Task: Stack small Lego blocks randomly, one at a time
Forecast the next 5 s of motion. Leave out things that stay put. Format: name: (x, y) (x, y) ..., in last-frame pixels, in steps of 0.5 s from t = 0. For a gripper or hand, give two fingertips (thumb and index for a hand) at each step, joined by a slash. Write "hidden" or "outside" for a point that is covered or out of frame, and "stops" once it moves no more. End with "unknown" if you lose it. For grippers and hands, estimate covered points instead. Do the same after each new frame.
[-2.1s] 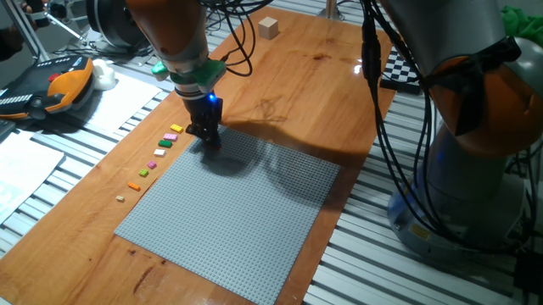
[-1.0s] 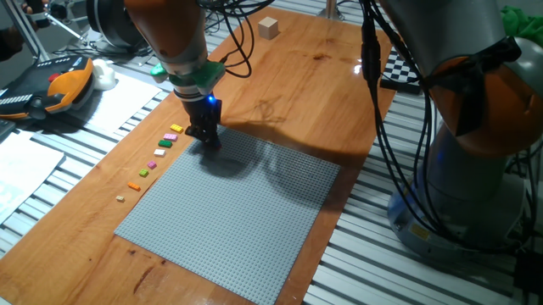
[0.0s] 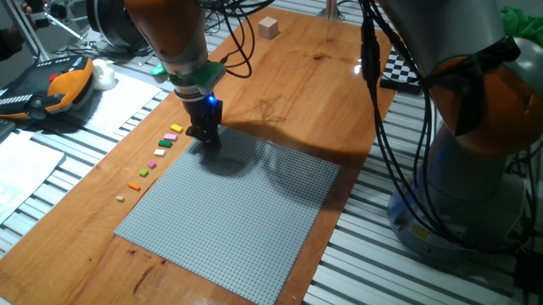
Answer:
human hand: (19, 31)/(23, 12) (19, 28)/(23, 11) (17, 25)/(22, 9) (16, 22)/(21, 7) (16, 23)/(21, 7) (17, 25)/(22, 9) (16, 23)/(21, 8) (15, 21)/(21, 7) stops
gripper: (211, 145)/(214, 141) (211, 145)/(215, 141) (205, 141)/(212, 134) (206, 132)/(208, 129) (208, 131)/(208, 131) (210, 137)/(210, 137) (211, 138)/(211, 138) (208, 135)/(208, 135) (196, 125)/(198, 123) (195, 119)/(195, 119) (195, 118)/(195, 118)

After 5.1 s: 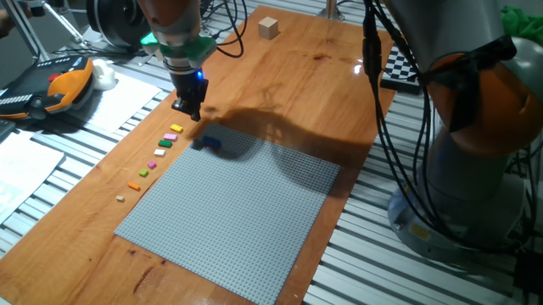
gripper: (195, 118)/(195, 118) (195, 118)/(195, 118) (187, 121)/(193, 115) (183, 121)/(189, 116) (186, 118)/(186, 118) (185, 119)/(186, 118) (173, 126)/(180, 120) (170, 128)/(177, 122) (170, 129)/(177, 122) (173, 128)/(177, 125) (180, 126)/(184, 123)

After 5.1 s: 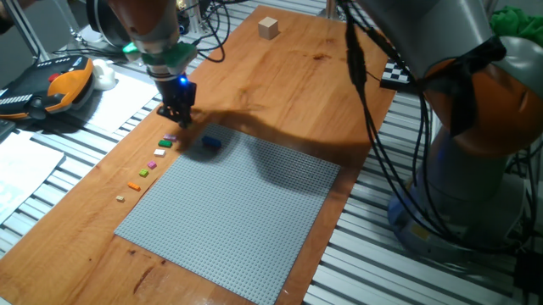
yellow Lego brick: (186, 124) (197, 125) (200, 126) (202, 127) (205, 128) (206, 131) (207, 135) stops
gripper: (184, 125)/(187, 122) (194, 126)/(197, 122) (192, 126)/(195, 122) (192, 126)/(195, 122) (201, 127)/(205, 123) (204, 135)/(207, 131) (203, 138)/(207, 134) (206, 140)/(209, 136) (206, 140)/(209, 136) (203, 140)/(207, 137) (199, 138)/(206, 131)

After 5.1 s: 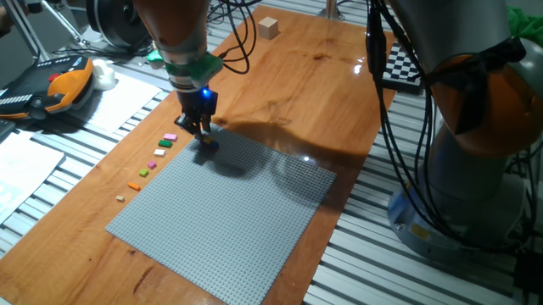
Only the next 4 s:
gripper: (198, 137)/(205, 130) (201, 117)/(202, 115) (203, 115)/(203, 115) (202, 116)/(202, 116) (202, 116)/(202, 116) (202, 117)/(202, 117) (202, 117)/(202, 117) (202, 118)/(202, 118) (199, 121)/(199, 121)

